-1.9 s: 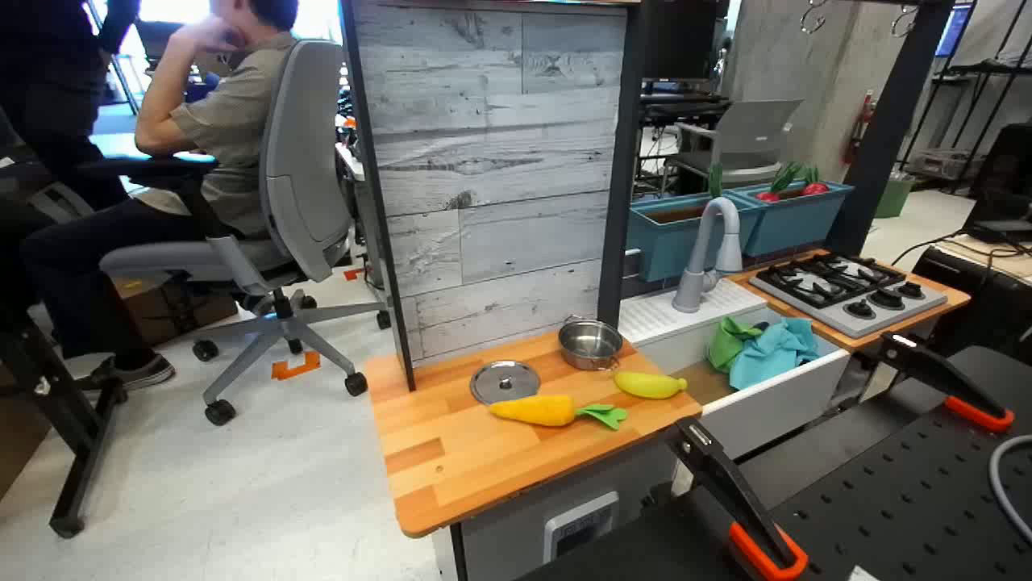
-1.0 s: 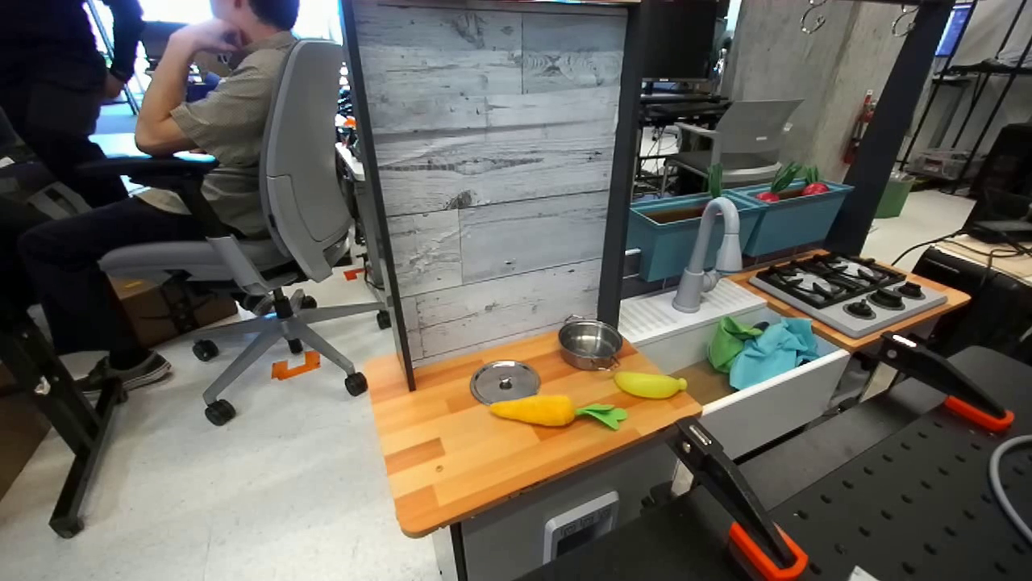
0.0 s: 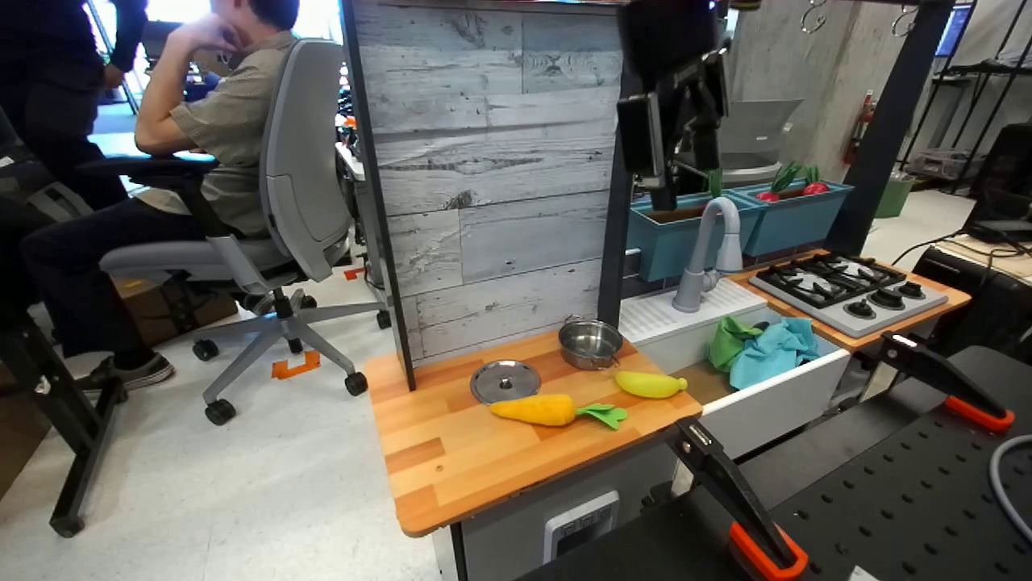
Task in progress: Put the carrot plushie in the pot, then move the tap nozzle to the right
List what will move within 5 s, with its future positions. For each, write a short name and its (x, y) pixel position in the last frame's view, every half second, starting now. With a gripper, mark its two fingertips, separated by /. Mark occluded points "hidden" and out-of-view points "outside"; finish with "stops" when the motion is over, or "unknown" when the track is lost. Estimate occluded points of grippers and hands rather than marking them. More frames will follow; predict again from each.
orange carrot plushie: (555, 412) (555, 412) (555, 412) (555, 412) (555, 412) (555, 410) (553, 402) (549, 390) (561, 359) (602, 312) (622, 304)
gripper: (706, 170)/(667, 208) (634, 246)/(623, 288) (624, 258)/(619, 299) (609, 279)/(600, 324) (571, 323)/(563, 373) (553, 366)/(548, 419) (553, 389)/(551, 414) (541, 397)/(541, 404) (568, 353)/(569, 359) (610, 298)/(610, 304) (626, 302)/(626, 307)

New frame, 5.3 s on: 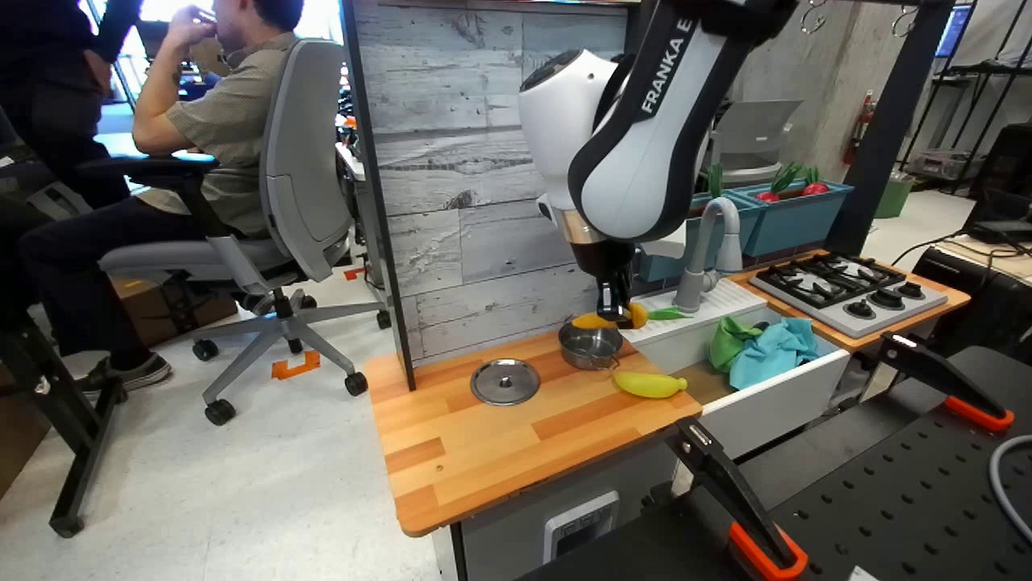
orange carrot plushie: (622, 318) (608, 325) (601, 330) (602, 338) (600, 347) stops
gripper: (627, 319)/(626, 324) (613, 331)/(613, 336) (602, 320)/(599, 341) (587, 311)/(584, 358) (590, 302)/(587, 355) (626, 273)/(614, 331) (718, 288)/(683, 339) (794, 282)/(736, 308) (786, 276)/(727, 296) (785, 276)/(725, 295) (780, 261)/(713, 267)

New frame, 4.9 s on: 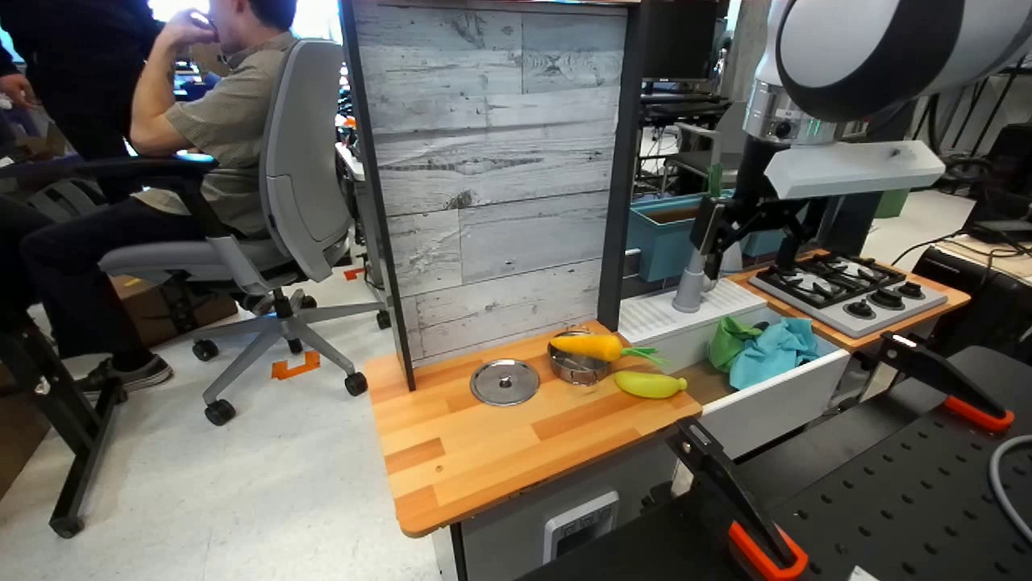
gripper: (780, 267)/(714, 276) (796, 245)/(729, 250) (804, 218)/(740, 226) (764, 216)/(707, 224) (741, 236)/(715, 239) (729, 238)/(713, 239) (703, 237)/(687, 235) (688, 235)/(660, 230) (694, 236)/(642, 229) (697, 250)/(643, 246) (709, 268)/(654, 279)

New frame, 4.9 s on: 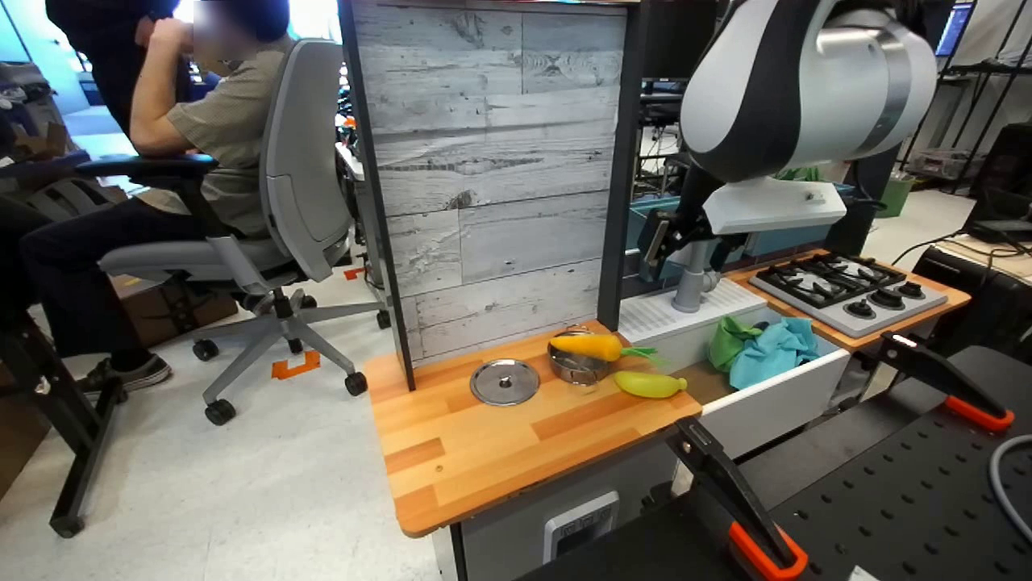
orange carrot plushie: (600, 347) (600, 347) (600, 347) (600, 347) (600, 347) (601, 348) (597, 351) (573, 331) (538, 350) (532, 376) (530, 401)
gripper: (711, 268)/(655, 276) (661, 273)/(614, 296) (632, 293)/(593, 318) (638, 308)/(602, 330) (628, 323)/(592, 346) (610, 339)/(592, 352) (598, 349)/(594, 351) (571, 326)/(567, 329) (529, 341)/(524, 344) (520, 392)/(516, 396) (530, 397)/(510, 418)

